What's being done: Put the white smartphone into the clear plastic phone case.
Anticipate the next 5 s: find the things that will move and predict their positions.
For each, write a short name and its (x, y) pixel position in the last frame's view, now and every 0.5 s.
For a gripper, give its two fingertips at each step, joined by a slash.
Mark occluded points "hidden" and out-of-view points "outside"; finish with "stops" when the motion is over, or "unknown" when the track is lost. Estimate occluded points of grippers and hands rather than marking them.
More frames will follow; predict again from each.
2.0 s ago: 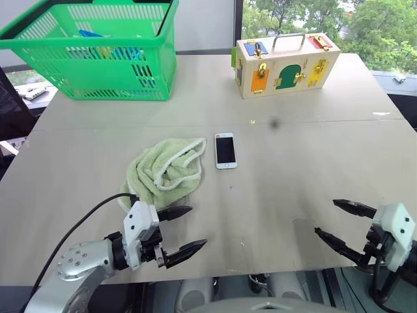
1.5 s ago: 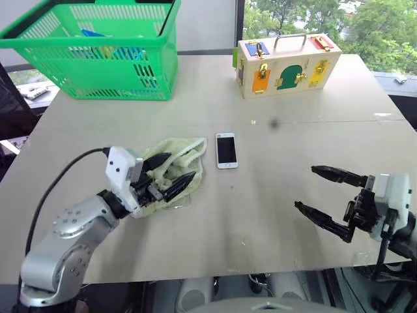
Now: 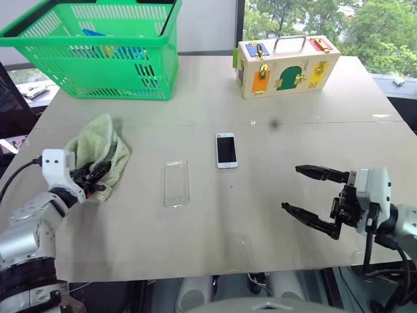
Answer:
light green towel: (96, 158) (111, 160) (123, 162) (119, 161) (90, 154) stops
clear plastic phone case: (177, 184) (177, 184) (177, 184) (177, 184) (177, 184) (177, 184) (177, 184) (177, 184) (180, 181) (206, 182) (216, 189)
left gripper: (108, 162)/(110, 164) (136, 164)/(135, 184) (161, 164)/(155, 196) (129, 171)/(131, 173) (94, 146)/(101, 149) (87, 135)/(108, 140) (158, 159)/(160, 187) (175, 173)/(163, 202) (179, 188)/(176, 194) (212, 190)/(213, 194) (226, 197)/(226, 209)
right gripper: (296, 168)/(281, 204) (295, 170)/(281, 207) (295, 171)/(281, 209) (293, 168)/(277, 205) (288, 164)/(274, 202) (287, 165)/(273, 203) (286, 167)/(273, 205) (291, 175)/(278, 214) (292, 174)/(278, 213) (294, 171)/(278, 209) (295, 175)/(278, 209)

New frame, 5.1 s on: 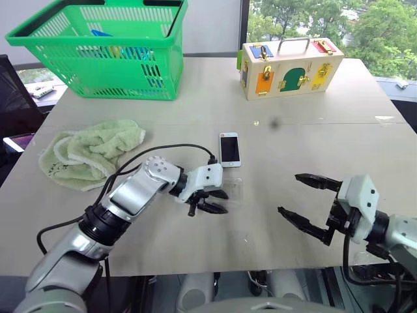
light green towel: (88, 155) (88, 155) (85, 157) (81, 158) (79, 159) (79, 159) (84, 158) stops
clear plastic phone case: (218, 190) (215, 190) (213, 190) (211, 190) (209, 190) (208, 190) (216, 192) (216, 192) (215, 192) (214, 192) (223, 188)
white smartphone: (227, 151) (227, 151) (225, 151) (222, 151) (219, 151) (218, 151) (253, 162) (253, 170) (246, 175) (239, 180) (260, 181)
left gripper: (229, 198)/(228, 212) (207, 161)/(218, 183) (194, 158)/(208, 177) (181, 158)/(198, 175) (176, 159)/(193, 176) (176, 161)/(192, 180) (165, 168)/(178, 194) (166, 178)/(176, 199) (172, 184)/(178, 198) (179, 190)/(181, 197) (204, 192)/(205, 198)
right gripper: (295, 176)/(278, 209) (281, 158)/(261, 179) (260, 151)/(241, 167) (238, 148)/(221, 158) (226, 146)/(212, 157) (224, 147)/(212, 160) (261, 156)/(249, 171) (260, 162)/(250, 181) (252, 165)/(246, 187) (244, 168)/(241, 194) (266, 170)/(260, 195)

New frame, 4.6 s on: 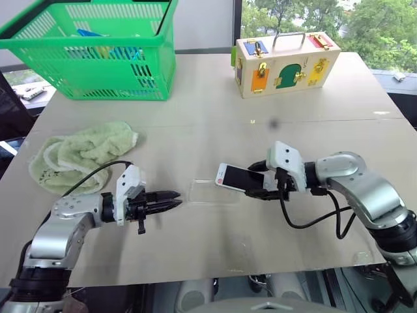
clear plastic phone case: (214, 192) (225, 187) (236, 181) (256, 180) (269, 182) (280, 183) (280, 183) (280, 183) (278, 183) (276, 184) (276, 186)
white smartphone: (243, 179) (264, 181) (285, 183) (289, 182) (286, 183) (284, 183) (284, 183) (284, 183) (281, 184) (280, 184) (279, 186)
left gripper: (180, 194)/(182, 202) (210, 192)/(211, 197) (239, 189)/(240, 192) (239, 184)/(243, 195) (225, 180)/(232, 199) (214, 175)/(224, 202) (213, 174)/(222, 202) (214, 175)/(224, 203) (215, 175)/(225, 202) stops
right gripper: (248, 168)/(245, 193) (270, 171)/(264, 196) (292, 174)/(283, 198) (295, 173)/(288, 196) (289, 172)/(287, 195) (285, 172)/(286, 195) (284, 172)/(286, 197) (277, 165)/(287, 188) (267, 168)/(275, 180) (262, 176)/(263, 180) (261, 178)/(261, 182)

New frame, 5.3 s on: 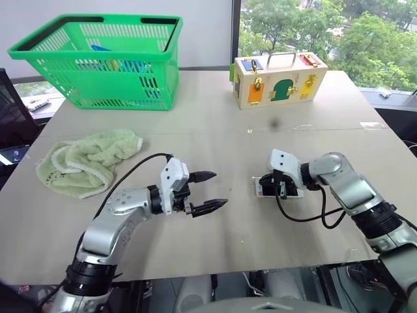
light green towel: (84, 162) (84, 162) (84, 162) (91, 157) (91, 157) (81, 162) (77, 165) (76, 166) (83, 162) stops
clear plastic phone case: (277, 187) (278, 187) (282, 187) (287, 186) (285, 186) (275, 185) (271, 185) (266, 183) (268, 185) stops
white smartphone: (280, 187) (281, 187) (285, 188) (289, 188) (287, 188) (275, 185) (271, 185) (266, 183) (268, 185) stops
left gripper: (217, 174)/(228, 200) (218, 174)/(230, 200) (236, 189)/(237, 192) (248, 188)/(248, 192) (254, 183)/(255, 186) (249, 183)/(250, 185) (245, 182)/(245, 185) (241, 178)/(241, 181) (257, 172)/(259, 175) (256, 185)/(257, 188) (256, 185)/(258, 188)
right gripper: (259, 180)/(260, 183) (263, 177)/(263, 181) (291, 171)/(291, 174) (316, 184)/(317, 186) (313, 187)/(313, 190) (299, 181)/(299, 184) (294, 181)/(295, 184) (290, 183)/(291, 185) (296, 175)/(296, 177) (283, 178)/(283, 181) (281, 178)/(281, 181)

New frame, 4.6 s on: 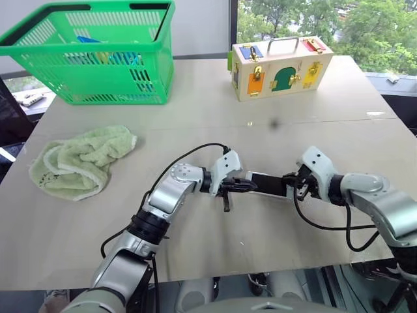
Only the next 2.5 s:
clear plastic phone case: (270, 185) (269, 186) (270, 188) (272, 194) stops
white smartphone: (270, 185) (269, 186) (270, 188) (272, 194) stops
right gripper: (281, 177)/(281, 181) (281, 178)/(281, 181) (281, 180)/(282, 183) (286, 191)/(286, 193) (284, 196)/(284, 199) (283, 202)/(283, 204)

